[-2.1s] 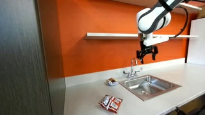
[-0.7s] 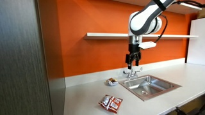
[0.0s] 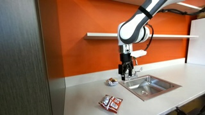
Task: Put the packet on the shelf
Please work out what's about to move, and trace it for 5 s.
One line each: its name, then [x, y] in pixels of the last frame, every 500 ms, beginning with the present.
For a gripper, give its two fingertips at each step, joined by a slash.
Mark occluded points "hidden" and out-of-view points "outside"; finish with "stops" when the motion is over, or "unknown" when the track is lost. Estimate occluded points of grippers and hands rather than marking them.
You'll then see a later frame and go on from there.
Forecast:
red snack packet: [111, 103] [111, 103] [111, 103] [111, 103] [111, 103] [111, 104] [111, 104] [111, 103] [110, 102] [110, 100] [110, 97]
gripper: [130, 76]/[124, 80] [124, 79]/[117, 84] [121, 86]/[115, 91] [118, 90]/[112, 96] [116, 93]/[110, 99] [114, 97]/[108, 103] [114, 99]/[108, 105] [112, 100]/[109, 103] [110, 98]/[109, 99] [110, 97]/[109, 97] [110, 94]/[110, 94]

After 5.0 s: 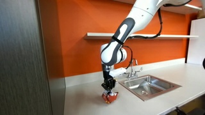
red snack packet: [110, 97] [111, 90] [116, 79] [124, 67] [126, 52] [124, 37] [121, 28] [118, 26] [115, 28] [113, 30] [111, 30]
gripper: [110, 94]/[110, 94] [111, 87]/[111, 87] [116, 77]/[115, 78] [125, 65]/[124, 65] [128, 51]/[127, 51] [124, 35]/[123, 35] [122, 25]/[122, 26] [118, 22]/[118, 22] [115, 26]/[115, 26] [113, 29]/[112, 29] [114, 29]/[110, 30]

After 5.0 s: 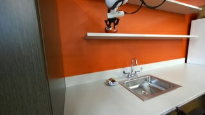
gripper: [114, 29]/[110, 30] [116, 26]/[108, 28] [116, 24]/[108, 25] [119, 21]/[110, 23] [123, 21]/[113, 23] [128, 30]/[118, 33] [136, 43]/[126, 46] [138, 54]/[129, 57] [141, 59]/[132, 62] [148, 59]/[139, 62] [151, 63]/[142, 66]

